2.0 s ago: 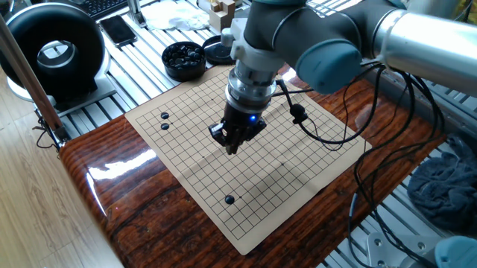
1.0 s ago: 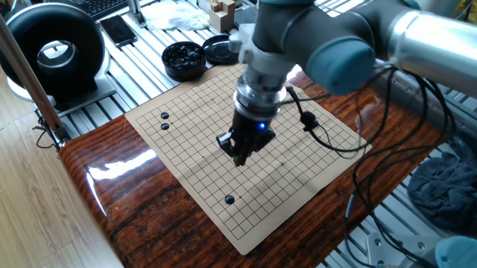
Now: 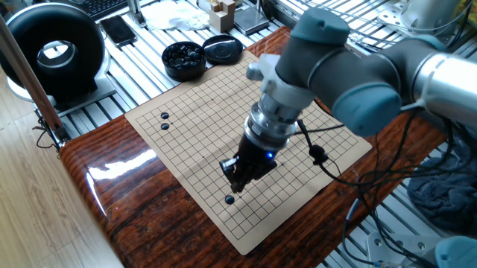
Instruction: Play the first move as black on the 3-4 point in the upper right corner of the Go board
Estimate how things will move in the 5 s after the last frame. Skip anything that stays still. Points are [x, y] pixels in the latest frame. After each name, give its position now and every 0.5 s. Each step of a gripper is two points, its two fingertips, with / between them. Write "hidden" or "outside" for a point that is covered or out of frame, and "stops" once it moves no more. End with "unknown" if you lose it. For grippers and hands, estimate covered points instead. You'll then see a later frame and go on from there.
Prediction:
black Go stone: [236, 191] [241, 199] [242, 203] [242, 206] [240, 208] [238, 211] [236, 211] [239, 209] [240, 207] stops
gripper: [236, 189]/[236, 189] [239, 197]/[240, 197] [242, 201]/[242, 201] [241, 203]/[242, 203] [240, 206]/[240, 206] [238, 208]/[239, 208] [234, 208]/[234, 208] [237, 206]/[238, 206] [238, 205]/[238, 204] [240, 204]/[240, 204] [242, 204]/[243, 204]

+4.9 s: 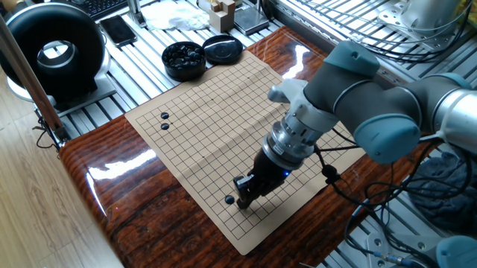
gripper: [241, 204]/[242, 204] [241, 204]/[245, 204] [239, 205]/[247, 204] [241, 205]/[248, 203] [240, 204]/[248, 202] [239, 203]/[249, 201] [242, 199]/[250, 197] [241, 199]/[241, 199] [234, 201]/[235, 201] [239, 207]/[239, 207] [240, 207]/[241, 207]

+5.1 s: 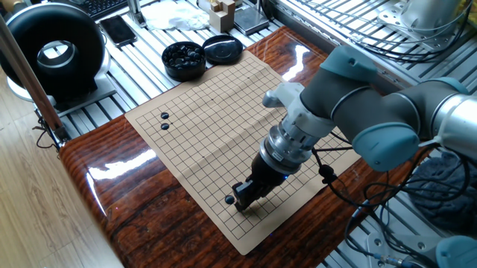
gripper: [239, 206]/[241, 206] [236, 206]/[242, 204] [235, 207]/[243, 205] [235, 207]/[243, 204] [233, 206]/[243, 203] [235, 205]/[244, 201] [237, 204]/[246, 200] stops

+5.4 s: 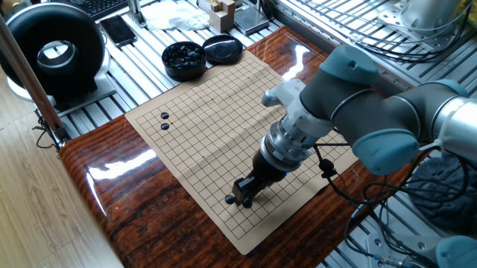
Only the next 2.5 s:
gripper: [237, 201]/[249, 195] [238, 198]/[250, 192] [241, 194]/[252, 188] [247, 177]/[248, 176] [251, 156]/[251, 156] [251, 141]/[252, 141]

